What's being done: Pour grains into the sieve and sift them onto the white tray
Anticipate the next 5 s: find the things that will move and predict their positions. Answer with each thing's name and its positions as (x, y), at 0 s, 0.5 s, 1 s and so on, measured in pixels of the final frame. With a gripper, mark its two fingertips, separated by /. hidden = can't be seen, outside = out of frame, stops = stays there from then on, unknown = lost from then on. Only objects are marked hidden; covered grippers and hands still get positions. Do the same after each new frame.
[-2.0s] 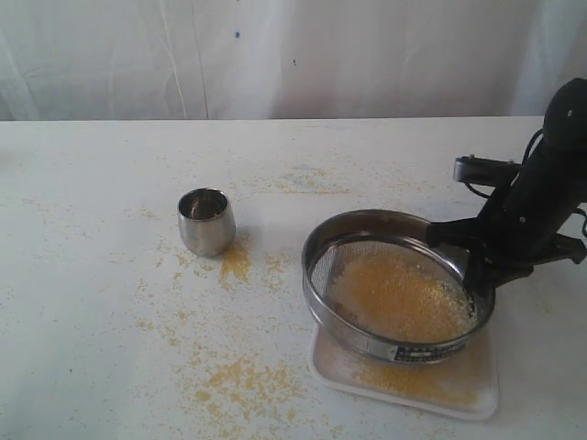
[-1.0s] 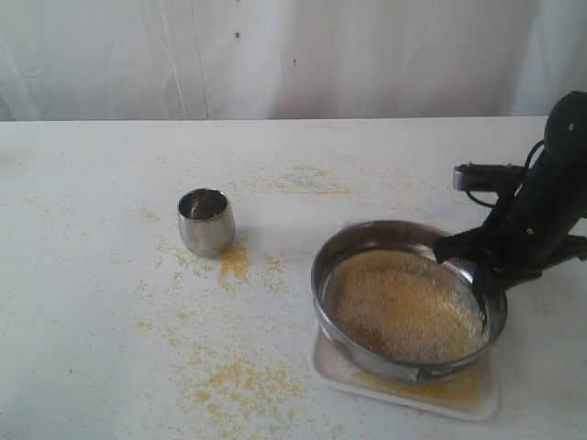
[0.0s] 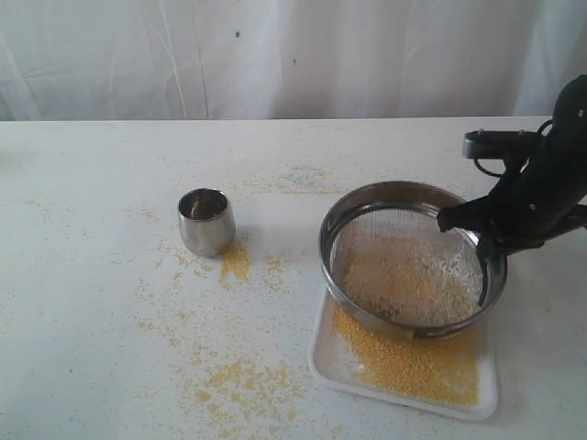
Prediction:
round steel sieve: (413, 262) (415, 284) (412, 254) (412, 255) (412, 259) (411, 267) (410, 273) (411, 275) (416, 259) (418, 262) (422, 270)
robot's right gripper: (480, 257)/(484, 257) (486, 278)/(490, 278) (482, 264)/(485, 264) (485, 272)/(489, 273) (481, 269)/(485, 269) (481, 270)/(484, 271) (483, 272)/(487, 272) (488, 291)/(493, 291) (489, 266)/(493, 266) (494, 272)/(499, 272) (490, 257)/(494, 258)

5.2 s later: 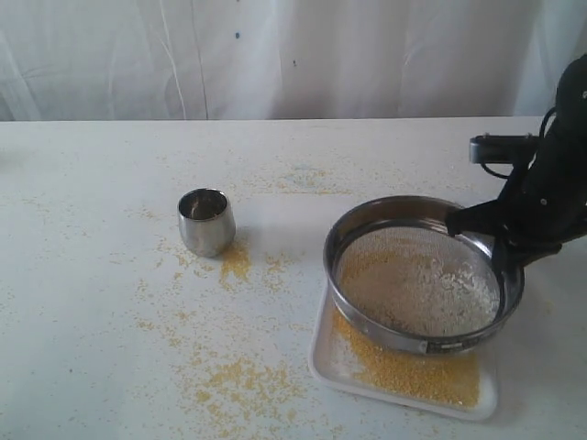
round steel sieve: (424, 275) (425, 284) (419, 276) (424, 270) (423, 279) (424, 287) (424, 279) (421, 275) (420, 271) (417, 270) (412, 274)
robot's right gripper: (497, 269)/(501, 269) (501, 276)/(505, 276) (493, 267)/(497, 267) (498, 271)/(502, 272) (495, 273)/(499, 274) (496, 273)/(500, 273) (496, 283)/(500, 284) (497, 283)/(501, 284) (489, 257)/(493, 257) (489, 274)/(493, 275) (484, 285)/(488, 286)

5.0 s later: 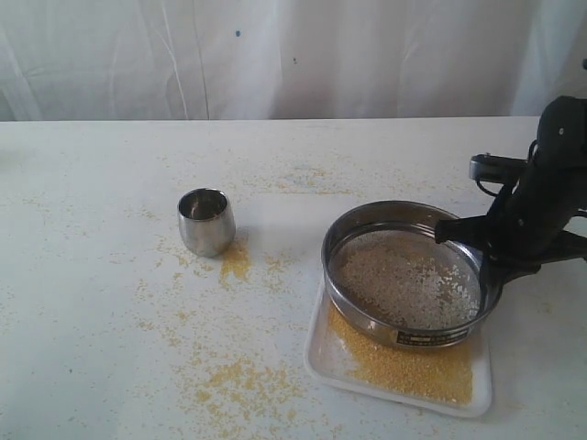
round steel sieve: (412, 274) (407, 273) (403, 271) (398, 270) stops
white rectangular tray: (402, 320) (399, 318) (396, 315) (391, 314) stops
robot's right gripper: (484, 285)/(488, 286) (480, 278)/(484, 279) (473, 280)/(490, 281) (452, 210)/(500, 214) (540, 177)/(540, 177) outside outside outside outside outside outside

